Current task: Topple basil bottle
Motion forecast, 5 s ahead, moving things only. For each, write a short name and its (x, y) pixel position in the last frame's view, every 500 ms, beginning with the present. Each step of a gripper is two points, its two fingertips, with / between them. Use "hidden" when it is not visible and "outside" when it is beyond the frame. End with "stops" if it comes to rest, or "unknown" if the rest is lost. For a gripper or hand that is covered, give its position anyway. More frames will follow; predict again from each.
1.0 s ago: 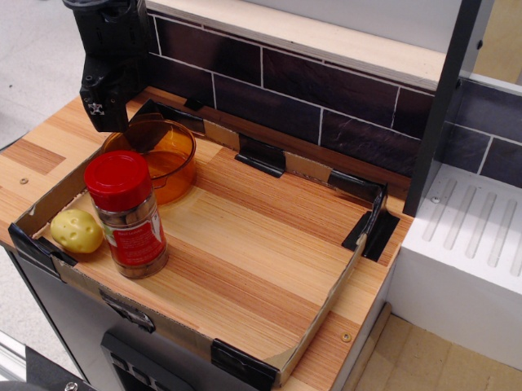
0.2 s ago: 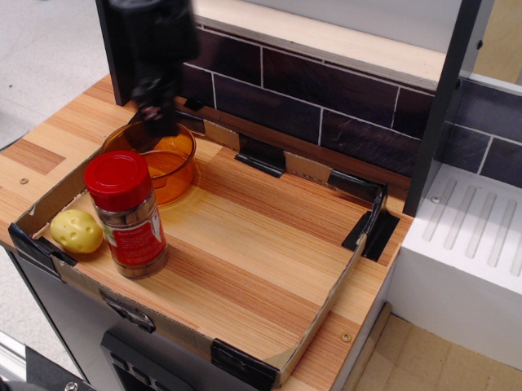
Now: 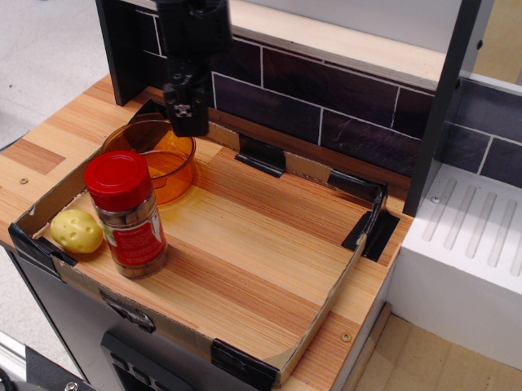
basil bottle with red cap: (128, 215) (128, 215) (128, 215) (128, 215) (126, 214) (122, 213) (138, 222) (163, 231) (201, 235) (239, 235) (246, 234)
black robot gripper: (192, 134)/(206, 91) (189, 161)/(206, 114) (164, 191)/(187, 140) (137, 202)/(163, 148) (115, 209)/(143, 154) (103, 208)/(129, 159) (142, 216)/(165, 169) (197, 229)/(214, 182) (263, 255)/(271, 209) (303, 260)/(302, 214) (305, 253)/(305, 204)

